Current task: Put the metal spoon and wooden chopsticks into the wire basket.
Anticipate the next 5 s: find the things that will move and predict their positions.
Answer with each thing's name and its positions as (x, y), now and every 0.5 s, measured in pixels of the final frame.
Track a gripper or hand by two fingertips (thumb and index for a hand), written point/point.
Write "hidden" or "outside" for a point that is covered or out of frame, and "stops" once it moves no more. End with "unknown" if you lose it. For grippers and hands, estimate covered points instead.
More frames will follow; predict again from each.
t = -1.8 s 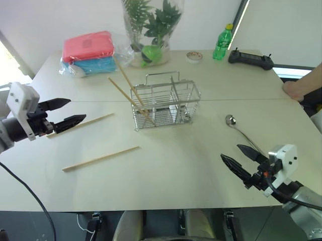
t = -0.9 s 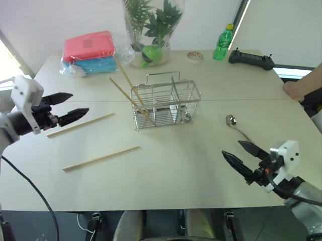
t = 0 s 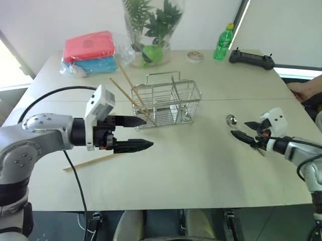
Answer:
metal spoon: (243, 134) (243, 134) (242, 137) (241, 86) (208, 58) (184, 57) (177, 82) (174, 99) (175, 100) (179, 101) (181, 101)
left gripper: (147, 123)/(154, 144) (149, 116)/(157, 137) (150, 113)/(158, 134) (149, 108)/(157, 128) (146, 100)/(156, 120) (143, 94)/(154, 113) (141, 92)/(153, 110) (138, 91)/(149, 109) (107, 92)/(115, 110) (96, 103)/(101, 119) (101, 110)/(106, 125)
right gripper: (244, 123)/(230, 131) (243, 127)/(230, 134) (236, 131)/(234, 133) (236, 80)/(234, 82) (205, 52)/(202, 54) (182, 50)/(179, 51) (190, 51)/(175, 53) (218, 41)/(197, 56) (224, 89)/(215, 116) (219, 120)/(212, 150) (222, 116)/(212, 144)
human hand: (287, 84)/(293, 94) outside (304, 99)/(300, 94) (302, 94)/(298, 92) (301, 89)/(297, 88) (298, 87)/(294, 85) (295, 87)/(291, 85) outside (296, 87)/(292, 86) (301, 90)/(297, 89) (304, 92)/(300, 91)

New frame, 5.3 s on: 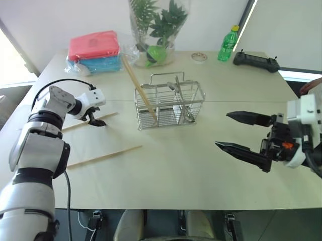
wooden chopstick: (80, 125) (85, 93) (90, 54) (114, 36) (150, 55) (152, 78) (157, 84) stops
left gripper: (101, 110)/(107, 125) (98, 73)/(101, 81) (92, 24)/(94, 29) (106, 9)/(108, 10) (148, 26)/(152, 29) (144, 23)/(157, 26) (136, 55)/(149, 66) (131, 99)/(134, 116) (125, 143)/(120, 166) (133, 139)/(131, 159) (136, 140)/(135, 157)
right gripper: (226, 114)/(215, 142) (225, 117)/(214, 143) (224, 120)/(213, 146) (223, 121)/(212, 146) (223, 118)/(211, 143) (224, 115)/(211, 138) (222, 121)/(211, 144) (219, 129)/(209, 154) (216, 138)/(207, 164) (215, 133)/(205, 159) (214, 132)/(202, 157)

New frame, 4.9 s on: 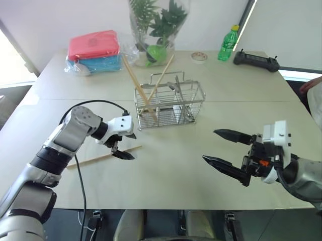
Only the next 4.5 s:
wooden chopstick: (101, 159) (101, 159) (101, 159) (102, 158) (103, 156) (96, 148) (88, 50) (129, 38) (143, 58) (142, 88)
left gripper: (136, 139)/(135, 159) (136, 148)/(136, 151) (137, 147)/(137, 150) (136, 137)/(137, 148) (135, 143)/(135, 145) (133, 137)/(133, 140) (87, 0)/(88, 4) (122, 0)/(124, 1) (141, 0)/(152, 2) (148, 0)/(169, 4)
right gripper: (213, 131)/(202, 156) (214, 134)/(203, 159) (214, 130)/(204, 156) (216, 128)/(204, 153) (216, 127)/(204, 151) (216, 128)/(204, 152) (216, 128)/(206, 153) (215, 128)/(205, 152) (218, 127)/(207, 150) (220, 126)/(208, 149)

